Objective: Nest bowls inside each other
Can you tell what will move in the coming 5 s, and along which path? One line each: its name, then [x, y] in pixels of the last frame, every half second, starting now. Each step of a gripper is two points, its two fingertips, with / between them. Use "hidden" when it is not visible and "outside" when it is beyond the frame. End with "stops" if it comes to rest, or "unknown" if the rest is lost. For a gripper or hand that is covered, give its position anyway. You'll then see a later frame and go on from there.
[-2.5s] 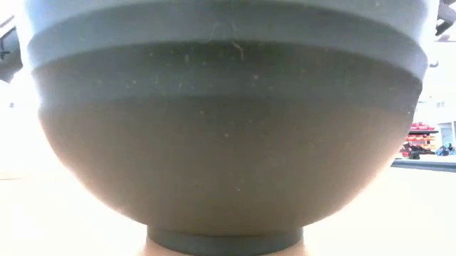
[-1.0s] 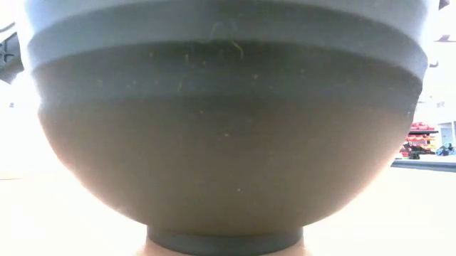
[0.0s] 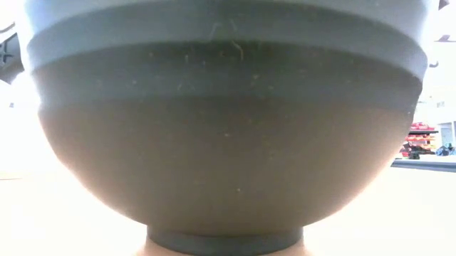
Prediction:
dark ribbed bowl: [227, 103] [227, 103] [227, 103] [227, 103] [227, 103] [227, 103] [227, 103] [105, 100] [63, 100] stops
right gripper: outside outside outside outside outside outside outside [232, 139]/[244, 146] [229, 140]/[241, 147] [245, 109]/[261, 118] [260, 78]/[277, 89]

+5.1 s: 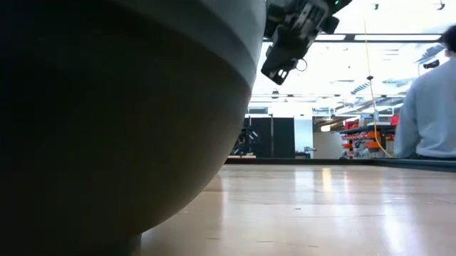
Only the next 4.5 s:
dark ribbed bowl: [61, 100] [61, 100] [61, 100] [61, 100] [65, 100] [80, 103] [96, 106] [105, 107] [113, 109] [118, 110]
left gripper: outside outside outside outside outside [207, 48]/[236, 48] [201, 52]/[229, 52] [195, 58]/[222, 58] [189, 64]/[214, 64] [185, 68]/[210, 68]
right gripper: [263, 72]/[280, 84] [294, 70]/[309, 78] [296, 64]/[313, 75] [303, 43]/[323, 59] [310, 25]/[332, 45] [313, 18]/[336, 38] stops

